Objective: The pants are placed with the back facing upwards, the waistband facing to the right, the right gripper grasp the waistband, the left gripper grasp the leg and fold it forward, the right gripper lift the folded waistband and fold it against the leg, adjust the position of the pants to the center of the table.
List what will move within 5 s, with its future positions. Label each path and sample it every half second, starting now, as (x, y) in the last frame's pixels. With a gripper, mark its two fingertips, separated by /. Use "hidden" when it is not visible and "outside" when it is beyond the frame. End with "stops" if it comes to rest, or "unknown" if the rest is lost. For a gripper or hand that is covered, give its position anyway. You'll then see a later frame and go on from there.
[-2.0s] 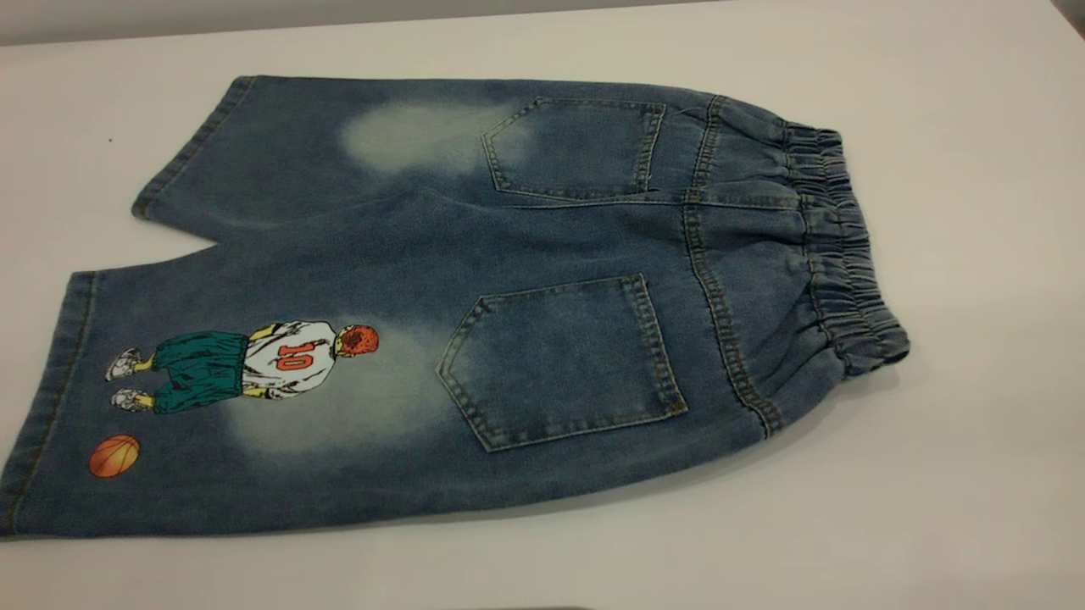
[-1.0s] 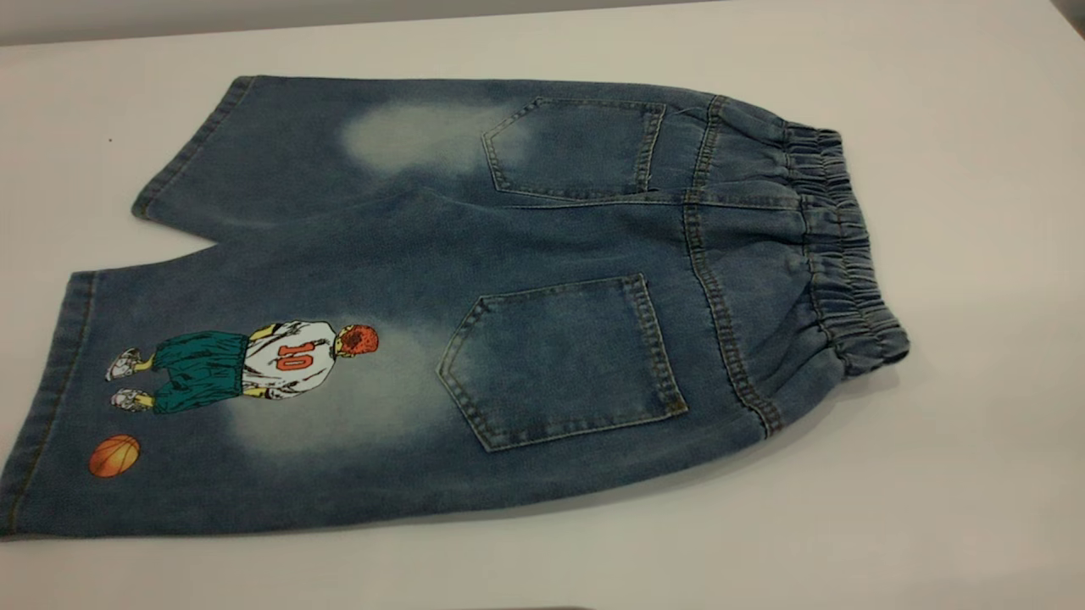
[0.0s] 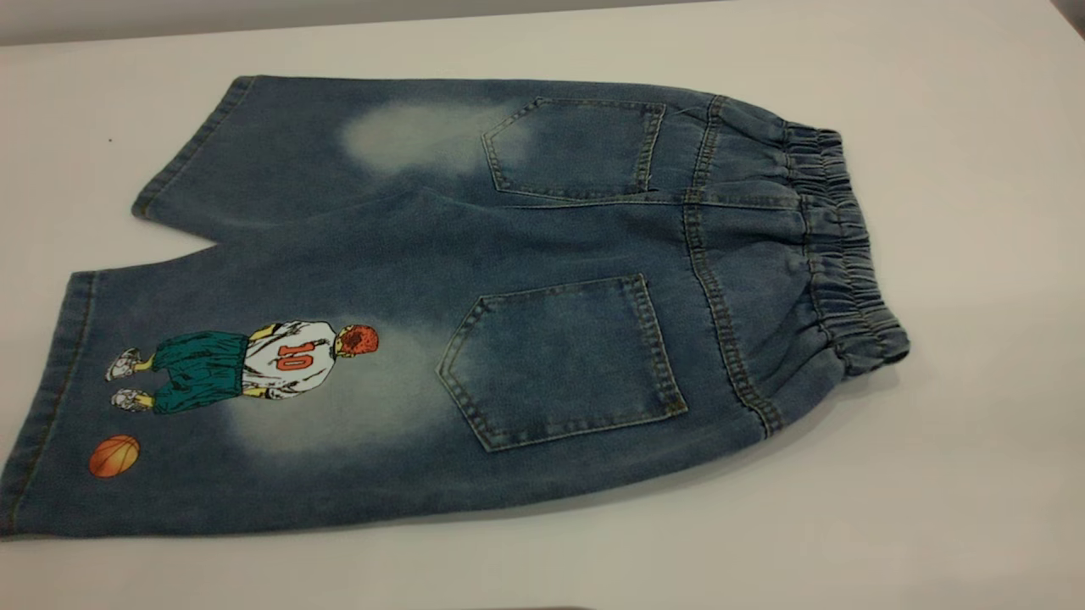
robot's left gripper: outside outside outside outside/(70, 105) (69, 129)/(135, 129) (80, 130)/(145, 131) (38, 150)/(104, 169) outside/(34, 435) (2, 457)/(48, 509) (33, 501)/(76, 549) (61, 506)/(63, 508)
robot's right gripper: outside outside (1040, 207)/outside (839, 314)/(909, 378) (799, 353)/(860, 411) (794, 327)/(854, 378) (826, 339)/(835, 346) stops

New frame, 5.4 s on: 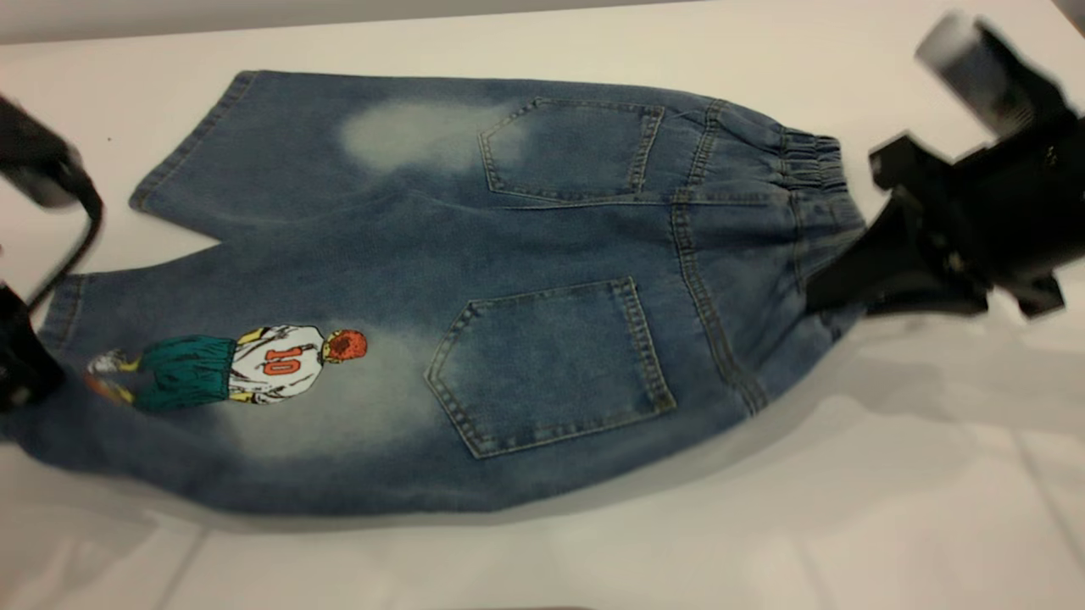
blue denim shorts: (454, 297) (459, 317) (452, 294) (449, 219) (506, 175) (517, 173) (517, 173) (517, 171) (515, 163) (514, 156) (517, 142)
robot's left gripper: (37, 405)/(37, 405) (10, 386)/(10, 387) outside (120, 37)/(121, 37) (245, 28)/(245, 28) (271, 59)/(290, 62) outside outside outside outside/(432, 3) (530, 122)/(575, 142)
robot's right gripper: (812, 305)/(816, 308) (821, 314)/(825, 316) (831, 330)/(835, 334) (761, 146)/(763, 152) (814, 123)/(815, 129) (829, 129)/(832, 150) (791, 10)/(799, 98) (755, 170)/(795, 251) (770, 201)/(817, 267) (799, 192)/(805, 201) (791, 75)/(794, 81)

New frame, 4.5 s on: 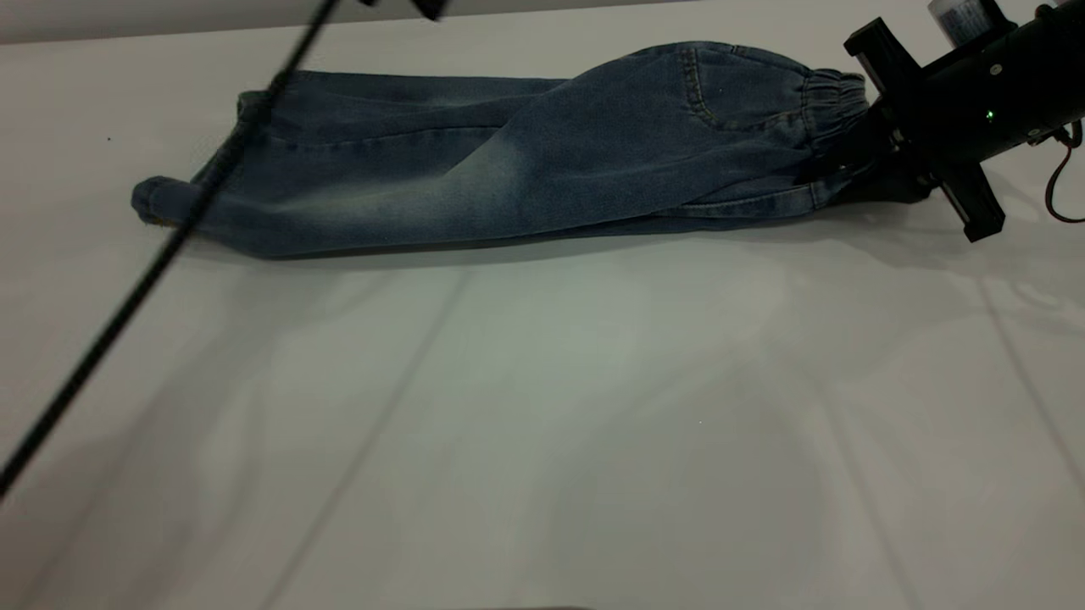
blue denim shorts: (514, 156) (520, 144) (594, 176) (603, 181) (636, 208) (625, 220) (586, 250) (575, 260) (551, 257) (541, 255) (541, 254)
robot's left gripper: outside/(439, 5) (533, 129)/(578, 149) (638, 188)/(682, 217) (595, 209)/(636, 240) (573, 124)/(614, 156) outside outside outside outside outside outside
robot's right gripper: (799, 192)/(804, 200) (791, 63)/(794, 69) outside outside outside outside (510, 126)/(517, 127) (435, 168)/(494, 180) (234, 212)/(320, 202) (370, 155)/(454, 174) (416, 153)/(490, 181)

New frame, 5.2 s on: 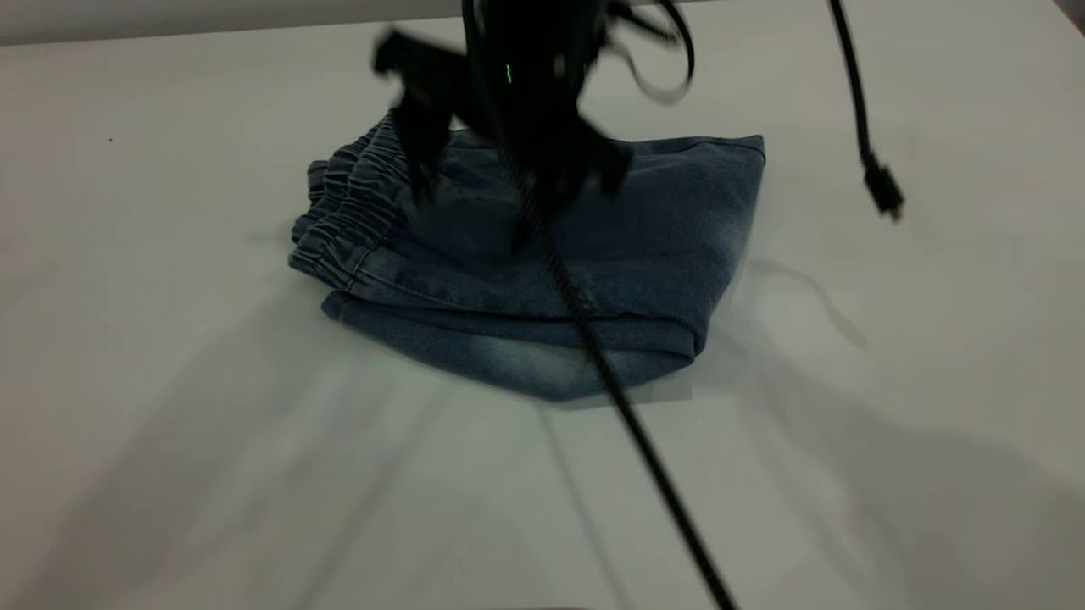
blue denim shorts: (541, 254) (539, 256) (532, 291) stops
robot's right gripper: (434, 202)/(498, 234) (459, 289)/(521, 308) (489, 375)/(551, 357) (501, 265)/(564, 232) outside outside outside outside outside outside outside

